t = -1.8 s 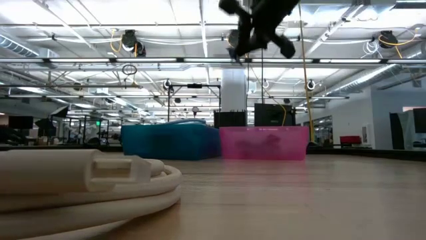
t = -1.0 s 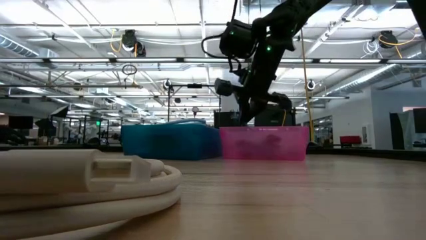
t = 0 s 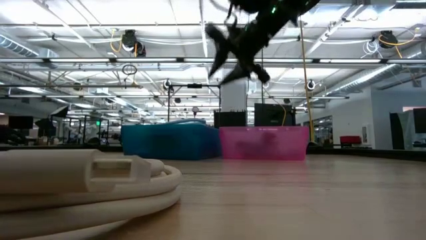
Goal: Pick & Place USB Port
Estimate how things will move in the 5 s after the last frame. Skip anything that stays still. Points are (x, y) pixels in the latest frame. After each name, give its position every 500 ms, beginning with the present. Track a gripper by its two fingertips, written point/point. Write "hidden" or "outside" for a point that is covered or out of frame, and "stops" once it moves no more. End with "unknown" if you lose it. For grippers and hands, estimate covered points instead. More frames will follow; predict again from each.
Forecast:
coiled white cable: (70, 195) (70, 195) (70, 195) (72, 176) (100, 156) (143, 112) (178, 81) (177, 100) (177, 119) (178, 123) (178, 123)
robot's left gripper: outside (34, 90)/(15, 74) (107, 123)/(95, 115) (86, 179)/(78, 193) (95, 164)/(95, 164) (142, 57)/(143, 56) (164, 86)/(165, 85) (169, 111)/(169, 111) (167, 131)/(168, 131) (174, 115)/(179, 115) (184, 30)/(184, 28)
robot's right gripper: (210, 80)/(220, 88) outside outside outside outside outside outside outside outside outside outside

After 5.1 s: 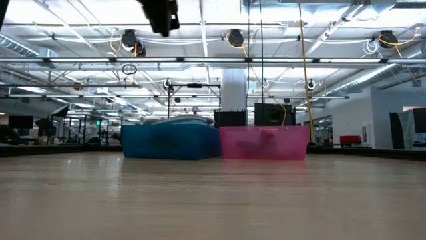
robot's left gripper: (168, 35)/(168, 35) (167, 139)/(167, 139) (190, 147)/(190, 147) (193, 144)/(193, 144) (271, 79)/(271, 79) (301, 121)/(301, 121) (287, 132)/(287, 132) (278, 137)/(278, 137) (281, 133)/(281, 133) (284, 107)/(284, 107) (239, 26)/(239, 26)
robot's right gripper: outside outside outside outside outside outside outside outside outside outside (324, 68)/(324, 68)

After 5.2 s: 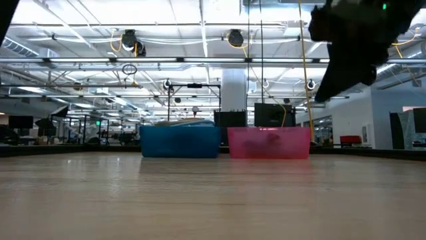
robot's left gripper: outside outside outside outside outside outside outside outside outside outside (138, 61)/(138, 61)
robot's right gripper: (318, 98)/(318, 98) (312, 119)/(312, 119) (301, 123)/(301, 123) (299, 123)/(299, 123) (300, 123)/(300, 123) (287, 103)/(287, 103) (298, 149)/(298, 149) (299, 145)/(299, 145) (297, 142)/(297, 142) (279, 86)/(279, 86) (270, 5)/(270, 5)

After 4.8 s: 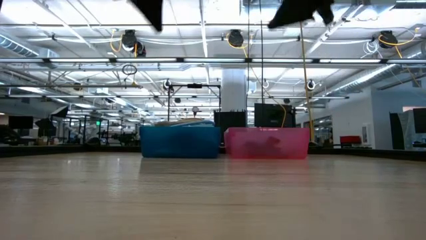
coiled white cable: (183, 125) (183, 125) (187, 125) (190, 125) stops
blue plastic bin: (180, 141) (180, 141) (184, 142) (189, 142) (193, 142) stops
robot's left gripper: (162, 28)/(162, 28) (116, 107)/(116, 107) (139, 136)/(139, 136) (160, 139)/(160, 139) (154, 121)/(154, 121) (144, 9)/(144, 9) (119, 27)/(119, 27) (115, 79)/(115, 79) (110, 99)/(110, 99) (111, 97)/(111, 96) (111, 96)/(111, 95)
robot's right gripper: (270, 31)/(270, 31) outside outside outside outside outside (313, 42)/(313, 42) (324, 82)/(324, 82) (336, 117)/(336, 117) stops

